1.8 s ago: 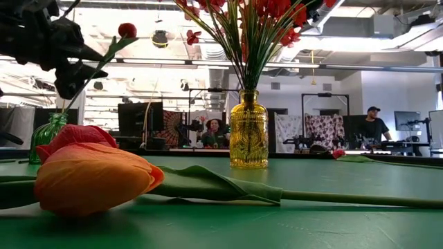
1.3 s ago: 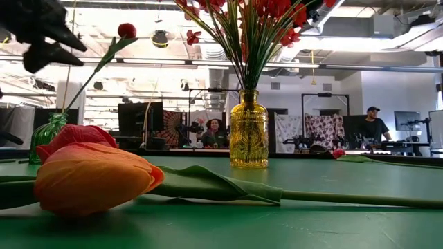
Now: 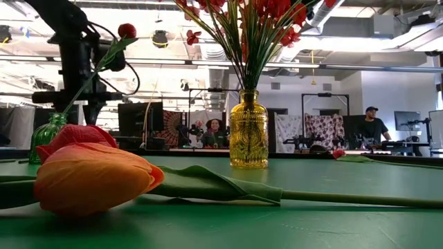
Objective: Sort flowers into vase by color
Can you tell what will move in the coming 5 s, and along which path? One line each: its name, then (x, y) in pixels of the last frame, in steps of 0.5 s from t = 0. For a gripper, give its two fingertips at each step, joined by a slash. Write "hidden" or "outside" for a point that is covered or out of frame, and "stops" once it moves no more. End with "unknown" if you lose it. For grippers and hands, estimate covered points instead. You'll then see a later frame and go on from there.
orange tulip: hidden hidden hidden (90, 123) (105, 54) (101, 24) (92, 16) (84, 11) (80, 23) (78, 32) (76, 34)
robot's left gripper: (78, 132)/(91, 132) (72, 149)/(83, 150) (75, 158)/(81, 159) (90, 133)/(90, 133) (118, 58)/(118, 58) (113, 17)/(113, 17) (108, 2)/(108, 2) outside outside outside outside

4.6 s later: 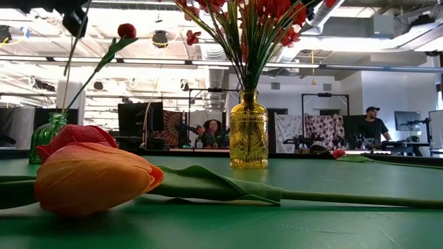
orange tulip: (78, 33) (76, 35) (79, 38) (82, 41) (82, 41) (80, 40) (82, 41) (89, 43) (93, 44) (99, 50) (102, 61)
robot's left gripper: outside outside outside (97, 8)/(97, 8) (94, 4)/(94, 4) (94, 15)/(94, 15) (96, 25)/(96, 25) (99, 29)/(99, 29) (103, 35)/(103, 34) (104, 42)/(101, 36) (100, 39)/(92, 26)

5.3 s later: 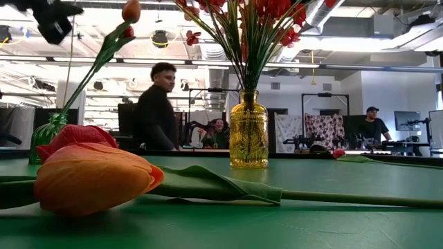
orange tulip: (80, 181) (80, 181) (80, 181) (80, 181) (80, 181) (80, 181) (80, 181) (80, 181) (80, 181) (85, 131) (87, 53)
robot's left gripper: (85, 14)/outside (94, 2)/outside outside outside outside outside outside outside outside outside outside

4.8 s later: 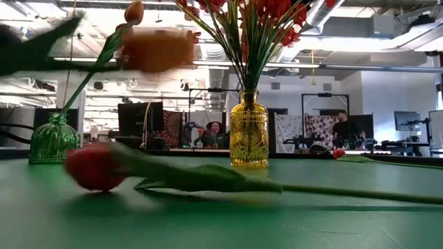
orange tulip: (90, 57) (83, 48) (75, 40) (68, 32) (78, 29) (84, 32) (91, 38) (96, 44) (99, 48) (100, 53) (101, 54)
robot's left gripper: outside outside outside outside outside (108, 2)/(108, 2) (104, 16)/(104, 16) (105, 35)/(105, 35) (105, 40)/(105, 40) (105, 49)/(105, 49) (104, 50)/(104, 50)
robot's right gripper: (270, 25)/(271, 28) (267, 22)/(269, 24) stops

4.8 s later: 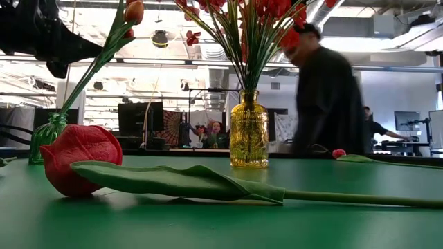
pink tulip: (374, 160) (374, 160) (374, 160) (374, 160) (374, 160) (374, 160) (374, 160) (374, 160) (374, 160) (374, 160) (363, 152)
robot's left gripper: (104, 51)/(104, 51) (104, 50)/(104, 49) (104, 51)/(103, 42) (98, 11)/outside outside outside outside outside outside outside outside
robot's right gripper: (265, 20)/(268, 23) (265, 20)/(268, 23) (265, 20)/(268, 23) (265, 20)/(268, 23) (266, 22)/(269, 24) (266, 21)/(270, 25) (289, 50)/(296, 53) (327, 90)/(341, 91) (346, 129)/(361, 128) (357, 152)/(372, 152) (364, 162)/(373, 162)

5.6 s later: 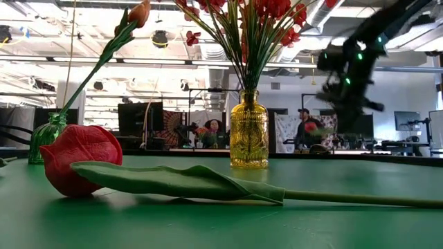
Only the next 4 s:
pink tulip: (342, 136) (322, 52) hidden hidden hidden hidden hidden hidden hidden
robot's right gripper: (343, 139)/(343, 139) (316, 64)/(316, 64) outside outside outside outside outside outside outside

